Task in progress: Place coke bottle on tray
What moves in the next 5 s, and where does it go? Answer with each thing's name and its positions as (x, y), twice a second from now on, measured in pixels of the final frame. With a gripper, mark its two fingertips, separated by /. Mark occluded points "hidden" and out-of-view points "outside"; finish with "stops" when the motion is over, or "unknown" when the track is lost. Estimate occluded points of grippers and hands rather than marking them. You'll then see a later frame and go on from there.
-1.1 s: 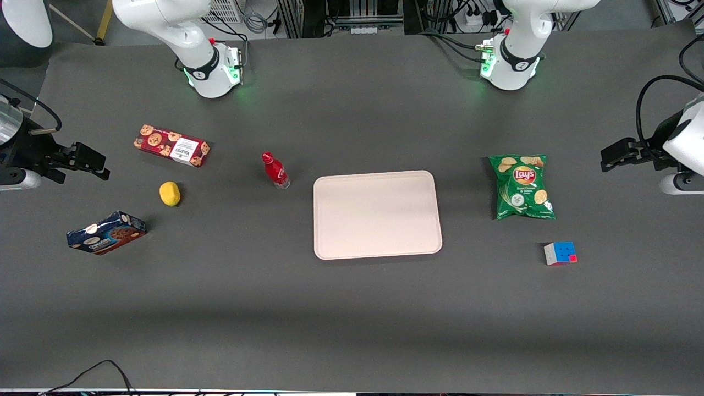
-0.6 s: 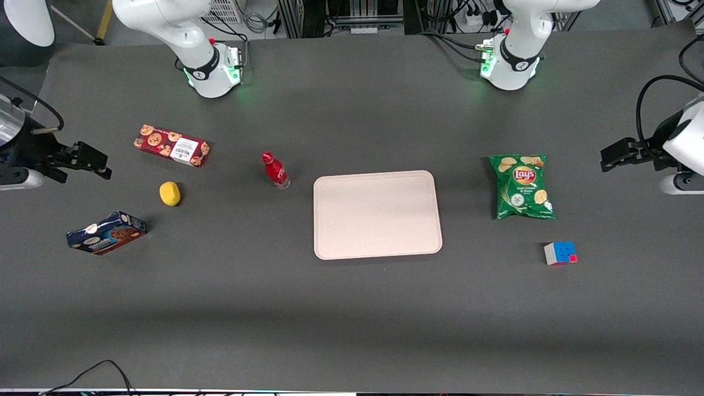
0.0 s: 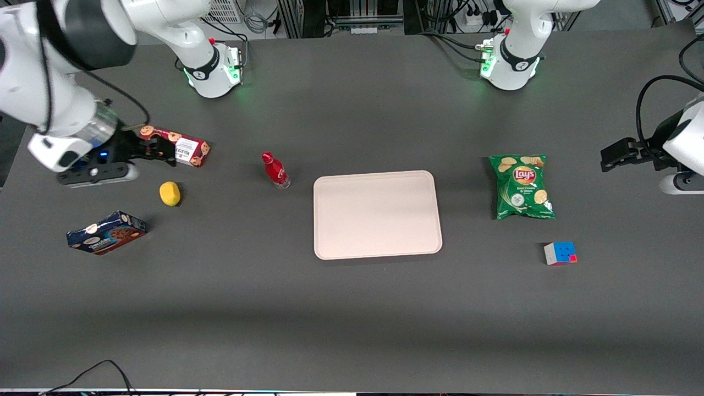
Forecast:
red coke bottle: (276, 171) (276, 171) (276, 171) (276, 171) (276, 171) (276, 171) (269, 167) (253, 160) (267, 174) (313, 211) (326, 219)
gripper: (135, 169)/(173, 163) (205, 154)/(239, 150) (242, 156)/(273, 153) (253, 166)/(282, 163) (257, 162)/(287, 158) (266, 162)/(278, 161) (260, 158)/(271, 157) (235, 143)/(249, 142) (252, 162)/(266, 161) (303, 202)/(316, 203) (323, 215)/(335, 216)

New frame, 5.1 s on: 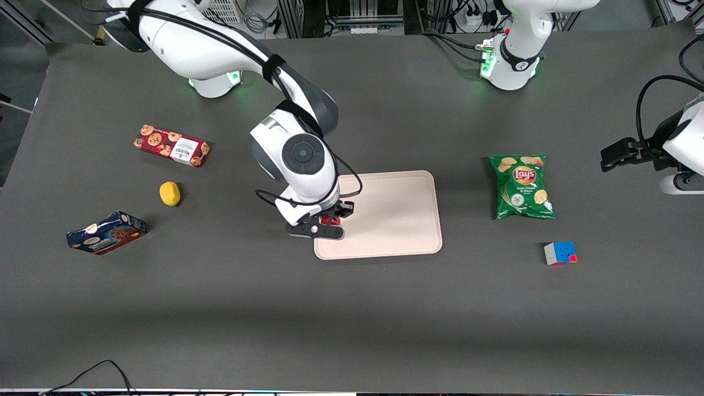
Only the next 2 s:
gripper: (324, 216)/(336, 217) (326, 217)/(338, 219) (315, 217)/(347, 221) (261, 221)/(299, 223) (160, 191)/(200, 188)

